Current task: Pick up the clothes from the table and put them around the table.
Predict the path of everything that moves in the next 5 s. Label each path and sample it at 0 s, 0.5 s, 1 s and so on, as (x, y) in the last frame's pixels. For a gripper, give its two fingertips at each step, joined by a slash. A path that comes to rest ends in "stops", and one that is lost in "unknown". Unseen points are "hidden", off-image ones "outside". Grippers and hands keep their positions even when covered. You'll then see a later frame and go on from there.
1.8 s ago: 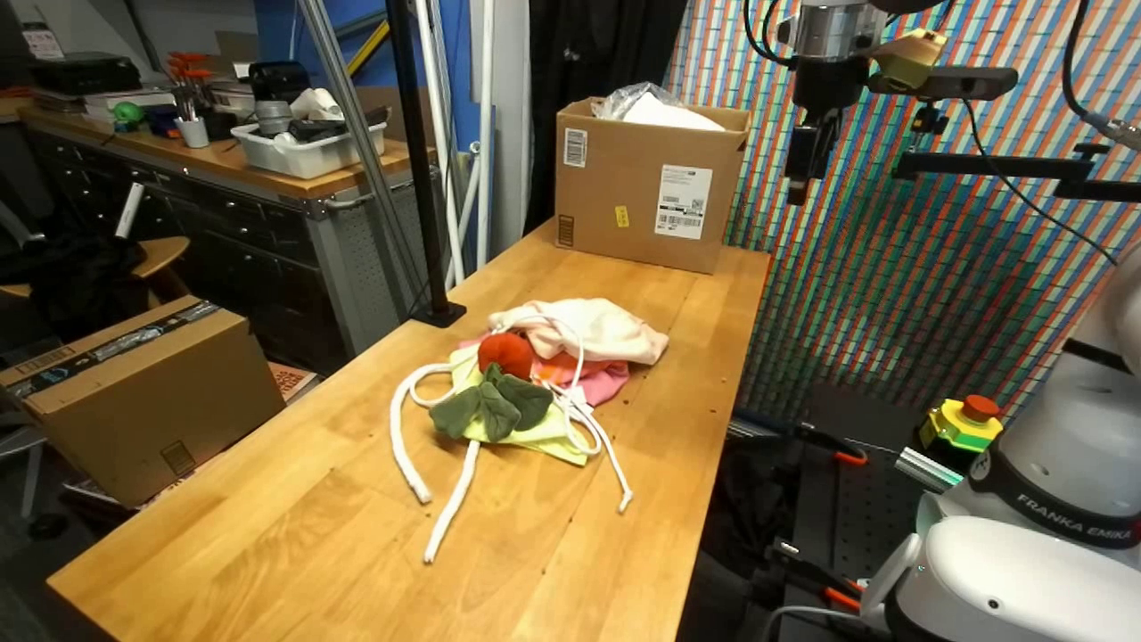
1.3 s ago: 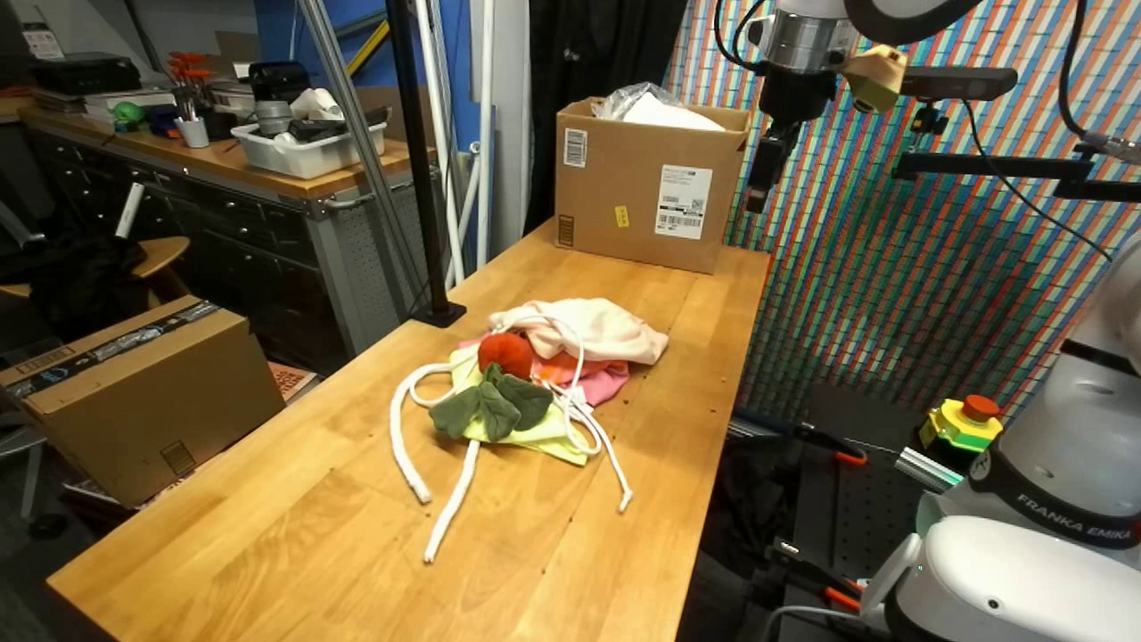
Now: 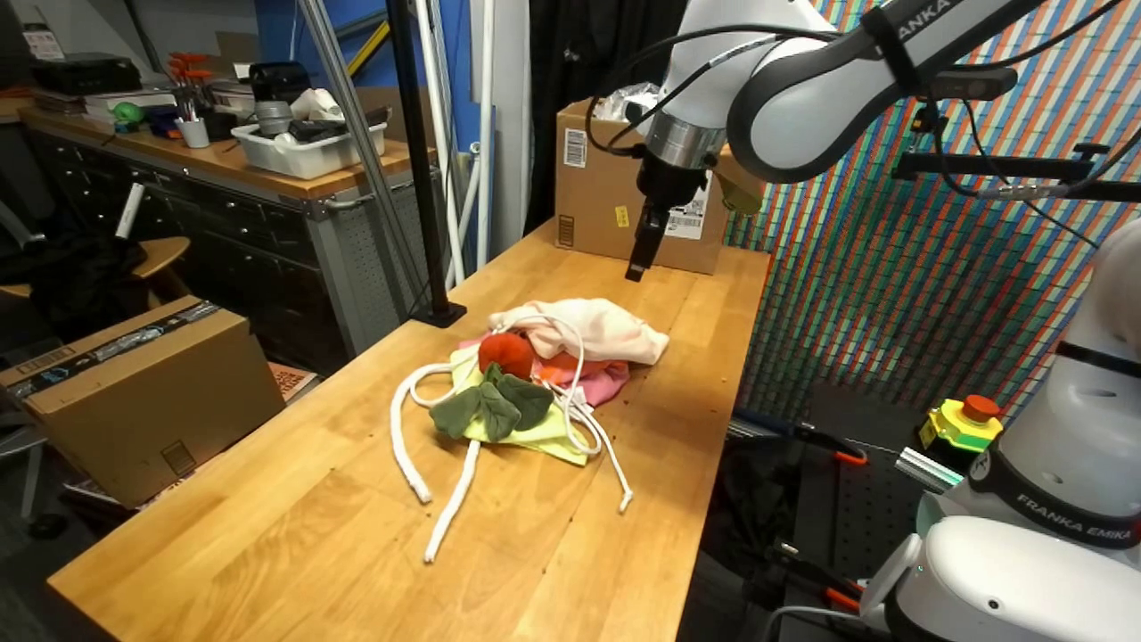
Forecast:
red plush radish with green leaves: (496, 389) (496, 389) (496, 389) (496, 389) (496, 389) (497, 381) (500, 364) (503, 347) (507, 313) (514, 268) (535, 236)
gripper: (640, 240)/(632, 277) (586, 261)/(580, 299) (546, 291)/(540, 331) (525, 316)/(519, 357) (515, 330)/(510, 372) (506, 341)/(500, 381) (498, 350)/(494, 371) (505, 331)/(503, 338) (519, 293)/(517, 299) (525, 246)/(522, 251) (548, 220)/(544, 225)

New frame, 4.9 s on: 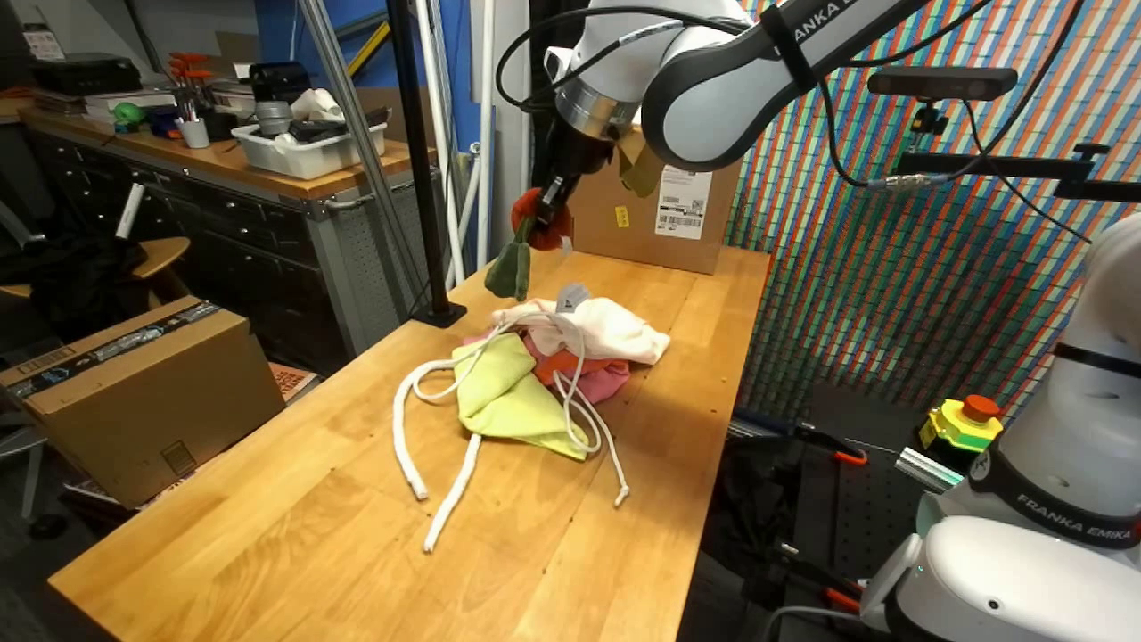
red plush radish with green leaves: (530, 239) (572, 216) (609, 197) (628, 191) (639, 192) (643, 190) (651, 239) (656, 269) stops
gripper: (544, 222)/(540, 228) (590, 197)/(585, 202) (631, 179)/(626, 183) (652, 170)/(646, 173) (664, 171)/(658, 174) (672, 170)/(665, 174) (683, 164)/(652, 178) (685, 162)/(643, 182) (642, 195)/(603, 218) (615, 229)/(581, 255) (588, 262)/(558, 293)

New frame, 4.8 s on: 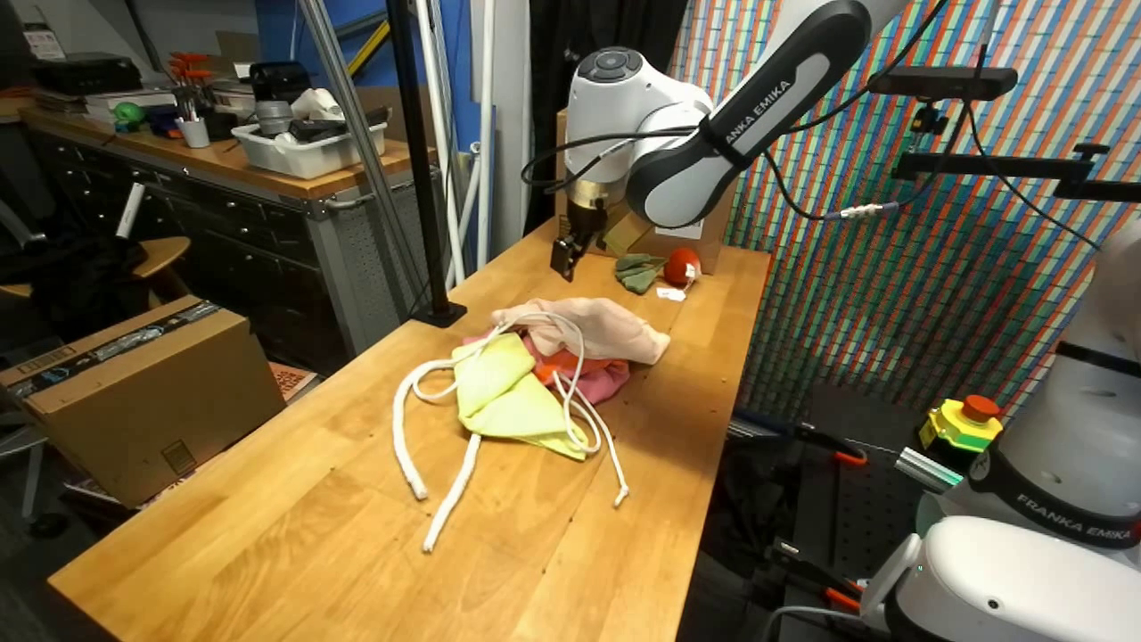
thin white rope: (570, 392) (570, 392) (570, 392) (570, 392) (570, 392) (570, 392) (571, 392) (575, 391) (577, 386) (571, 372) (550, 352)
gripper: (598, 248)/(568, 277) (580, 283)/(550, 313) (582, 315)/(542, 339) (586, 335)/(541, 356) (598, 351)/(552, 372) (600, 367)/(554, 391) (599, 380)/(554, 405) (590, 388)/(567, 400) (581, 387)/(579, 388) (578, 364)/(576, 365) (564, 314)/(561, 315)

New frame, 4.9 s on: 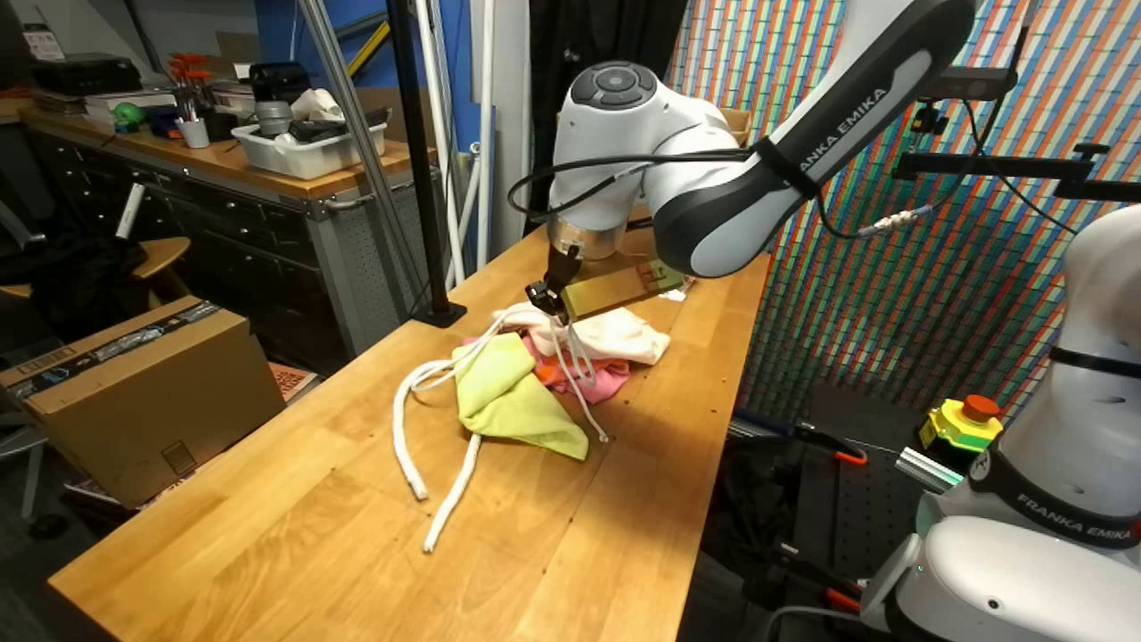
thin white rope: (551, 355) (541, 338) (531, 351) (524, 405) (536, 422) (551, 415) (554, 419) (553, 426) (553, 433) (554, 448) (554, 461)
gripper: (566, 319)/(563, 320) (553, 286)/(551, 287) (535, 314)/(532, 315) (524, 410)/(522, 412) (531, 435)/(529, 437) (558, 418)/(557, 420) (599, 434)/(599, 436) (618, 430)/(619, 433) (565, 438)/(564, 441) (553, 461)/(551, 463) (581, 439)/(557, 466)

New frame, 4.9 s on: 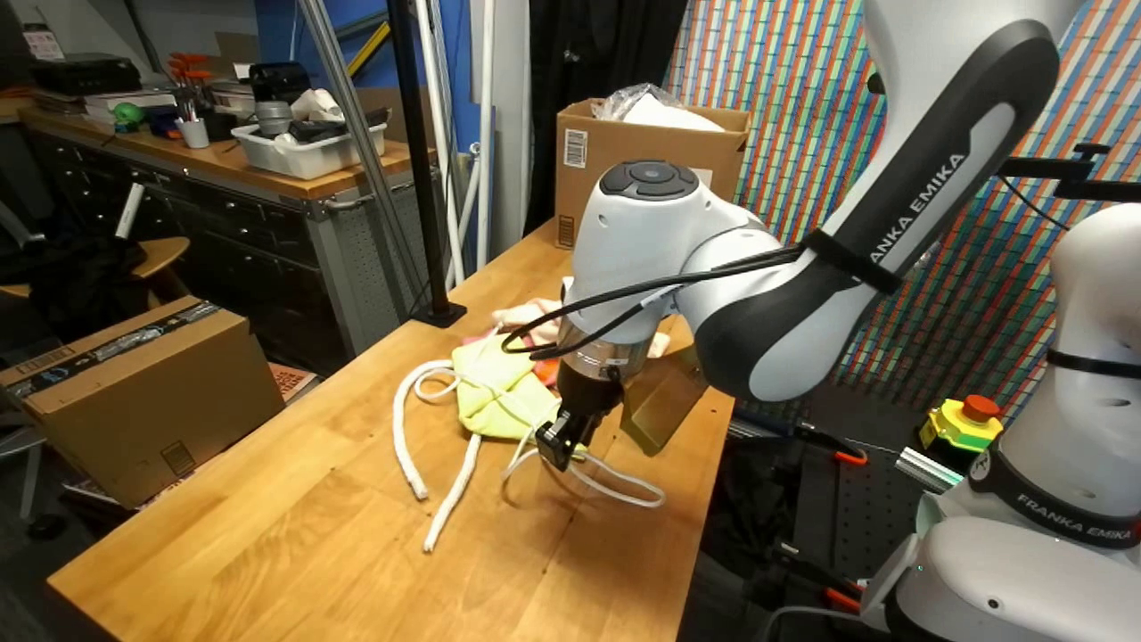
pale peach cloth: (587, 330) (587, 330) (587, 330) (587, 330) (587, 330) (587, 330) (587, 330) (587, 329) (587, 326) (585, 315) (583, 298)
gripper: (578, 441)/(557, 464) (602, 431)/(561, 480) (620, 415)/(586, 472) (601, 323)/(577, 379) (586, 301)/(568, 353) (584, 297)/(571, 343) (579, 299)/(567, 344) (569, 301)/(556, 341) (562, 308)/(556, 324) (569, 305)/(568, 307) (572, 269)/(571, 272)

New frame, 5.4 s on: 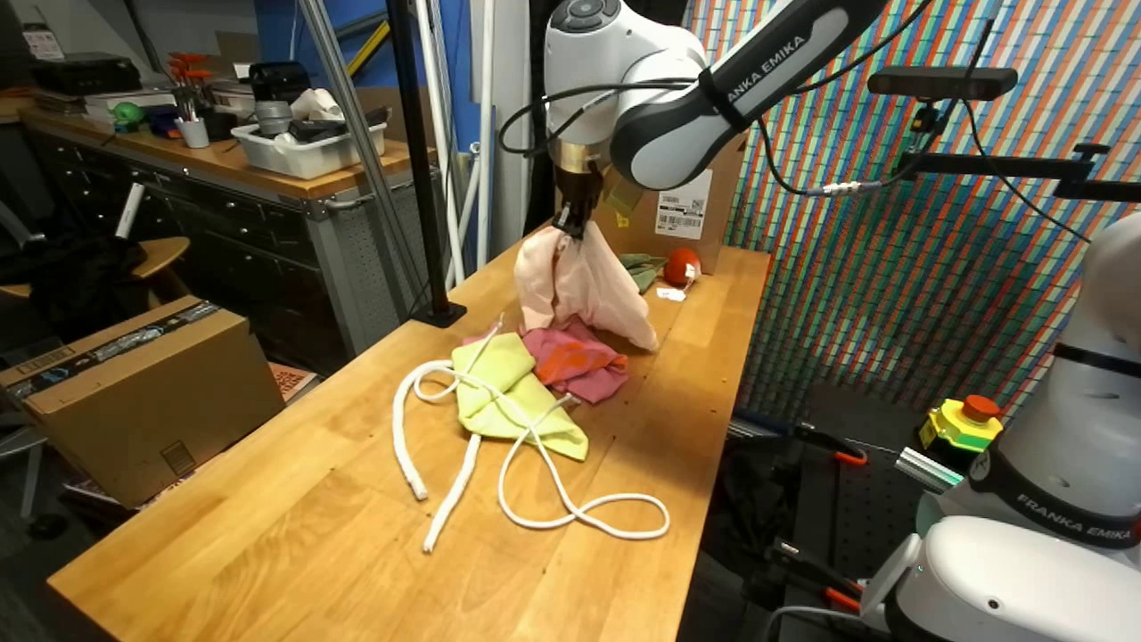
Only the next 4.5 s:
pale peach cloth: (581, 285) (590, 262) (581, 250) (556, 250) (556, 241) (562, 233) (570, 253) (572, 262) stops
gripper: (579, 232)/(577, 234) (595, 190)/(593, 192) (585, 178)/(583, 181) (558, 182)/(556, 185) (559, 173)/(557, 175) (569, 164)/(566, 166) (580, 157)/(568, 168) (588, 148)/(558, 176) (575, 164)/(545, 196) (552, 200)/(521, 233)

